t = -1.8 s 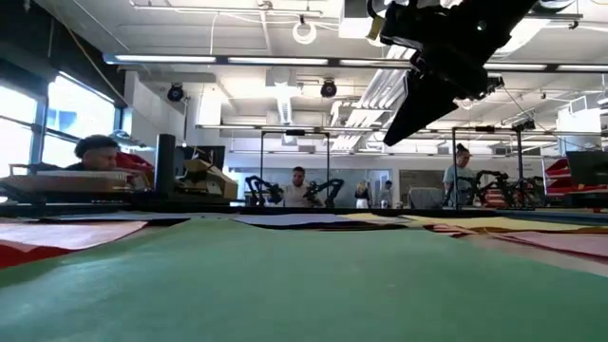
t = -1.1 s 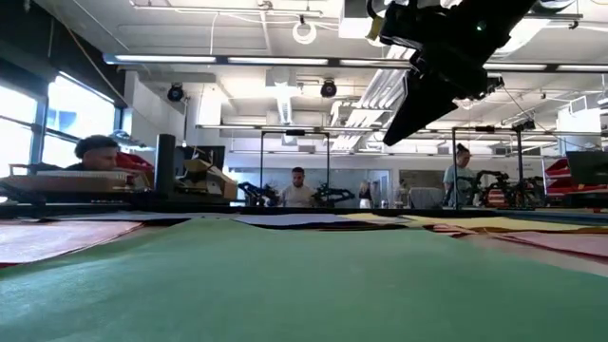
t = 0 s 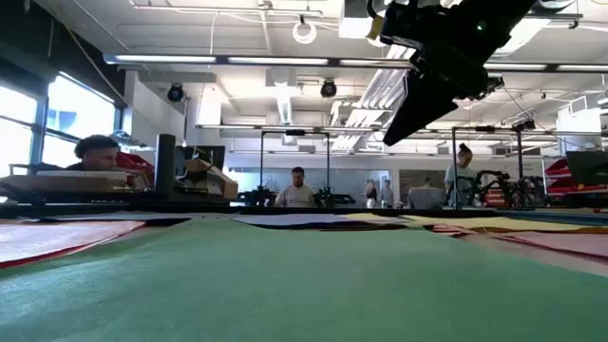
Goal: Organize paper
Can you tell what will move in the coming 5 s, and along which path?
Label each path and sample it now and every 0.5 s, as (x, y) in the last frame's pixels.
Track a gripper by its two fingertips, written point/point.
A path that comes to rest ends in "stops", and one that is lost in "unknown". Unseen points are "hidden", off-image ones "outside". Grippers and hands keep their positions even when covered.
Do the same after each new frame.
left gripper: outside outside outside outside outside (103, 64)/(107, 57) (112, 61)/(117, 54) (126, 56)/(134, 48) (200, 130)/(207, 127) (92, 156)/(180, 193) (90, 226)/(178, 222)
right gripper: (389, 145)/(384, 142) (386, 143)/(380, 139) (383, 140)/(377, 136) (381, 139)/(374, 134) (380, 157)/(373, 152) (381, 217)/(373, 211) (384, 226)/(375, 219) (386, 188)/(377, 181) (371, 150)/(364, 143) stops

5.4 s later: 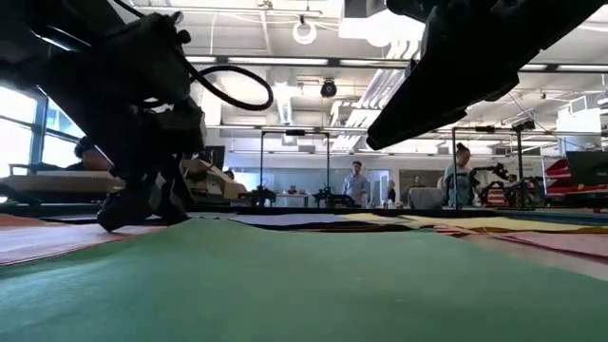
dark gray paper sheet: (143, 219) (143, 216) (154, 194) (177, 175) (215, 160) (279, 146) (325, 209) (327, 262) (344, 256) (318, 276) (318, 276)
left gripper: (106, 229)/(185, 221) (126, 227)/(191, 220) (172, 168)/(200, 164) (209, 119)/(215, 115) (232, 83)/(238, 78) (209, 50)/(243, 40) (87, 137)/(136, 127) (38, 177)/(51, 172) (19, 101)/(102, 114) (45, 147)/(203, 171) (102, 213)/(223, 203)
right gripper: (374, 149)/(367, 142) (374, 149)/(367, 142) (353, 132)/(347, 125) (337, 116)/(331, 110) (328, 103)/(324, 96) (383, 86)/(380, 78) (546, 128)/(547, 121) (584, 185)/(591, 181) outside outside (483, 13)/(474, 6)

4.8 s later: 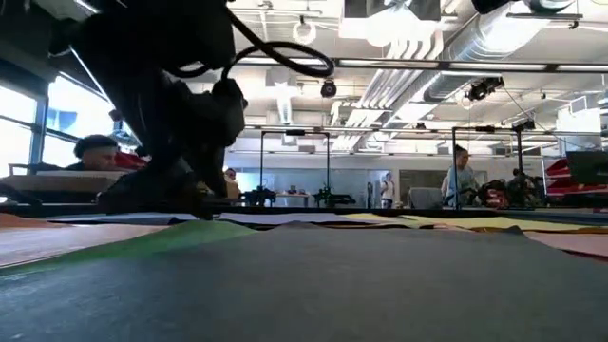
blue paper sheet: (293, 219) (293, 219) (296, 217) (325, 114) (268, 58) (239, 119) (224, 146) (210, 157) (198, 176) (179, 184) (160, 172)
left gripper: (101, 203)/(222, 195) (105, 227)/(223, 215) (143, 230)/(244, 220) outside outside (204, 66)/(209, 63) (198, 78)/(203, 75) (190, 93)/(194, 91) (181, 128)/(186, 126) (167, 142)/(172, 139) (162, 114)/(167, 111)
right gripper: (483, 13)/(474, 6) (483, 13)/(474, 6) (483, 13)/(474, 6) (491, 24)/(484, 17) (529, 13)/(521, 7) (532, 9)/(524, 3) (522, 11)/(514, 5) (511, 15)/(504, 7) (495, 27)/(487, 18) (473, 59)/(449, 59) (431, 90)/(404, 90)

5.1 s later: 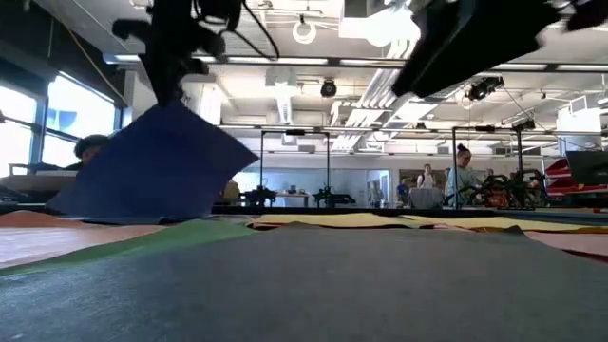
blue paper sheet: (157, 168) (167, 159) (164, 157) (171, 155) (178, 110) (172, 155) (163, 177) (149, 187) (107, 197) (120, 197) (133, 194)
left gripper: (162, 105)/(168, 103) (159, 88)/(164, 85) (159, 85)/(164, 83) (146, 81)/(153, 78) (180, 17)/(185, 13) (186, 76)/(191, 73) (183, 123)/(187, 120) (167, 146)/(172, 143) (149, 167)/(154, 164) (148, 162)/(153, 160) (145, 149)/(150, 147)
right gripper: (421, 95)/(395, 92) (283, 100)/(284, 89) (259, 158)/(263, 139) (256, 150)/(258, 144) (244, 51)/(247, 44) (251, 111)/(253, 105) (237, 154)/(240, 149) (240, 173)/(237, 167) (255, 179)/(243, 174) (268, 163)/(261, 154) (278, 157)/(271, 148)

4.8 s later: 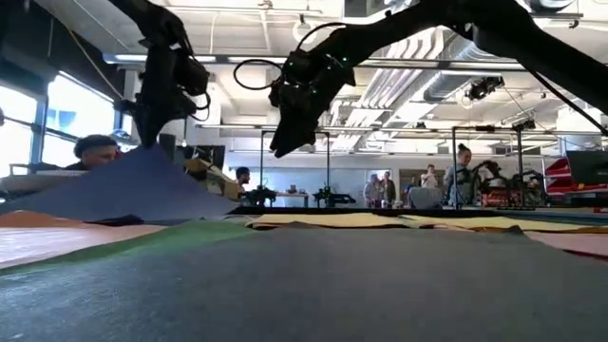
blue paper sheet: (128, 193) (141, 195) (151, 197) (151, 197) (147, 196) (145, 196) (148, 194) (156, 191) (152, 192) (146, 198) (137, 214)
left gripper: (146, 148)/(151, 146) (143, 151)/(147, 149) (143, 156)/(147, 154) (141, 159)/(145, 157) (138, 158)/(142, 156) (139, 159)/(144, 157) (146, 155)/(151, 153) (161, 145)/(165, 143) (156, 154)/(161, 152) (149, 167)/(153, 166) (137, 174)/(141, 172)

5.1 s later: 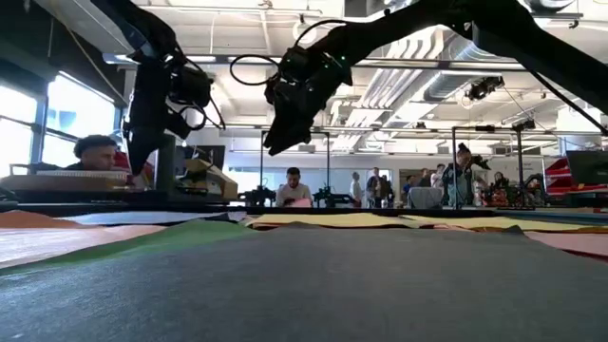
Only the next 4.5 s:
blue paper sheet: (135, 218) (135, 218) (135, 218) (135, 218) (119, 218) (106, 218) stops
left gripper: (134, 175)/(139, 173) (156, 186)/(162, 185) (161, 198)/(169, 197) (144, 219)/(151, 218) (133, 218)/(140, 217) (161, 184)/(168, 182) (252, 161)/(257, 157) (251, 205)/(257, 202) (259, 222)/(266, 218) (272, 224)/(279, 220)
right gripper: (271, 155)/(264, 146) (289, 141)/(283, 134) (299, 132)/(294, 127) (307, 177)/(302, 172) (308, 197)/(304, 193) (325, 126)/(320, 123) (341, 130)/(336, 125) (405, 187)/(397, 183) (418, 203)/(399, 195) (430, 220)/(401, 213)

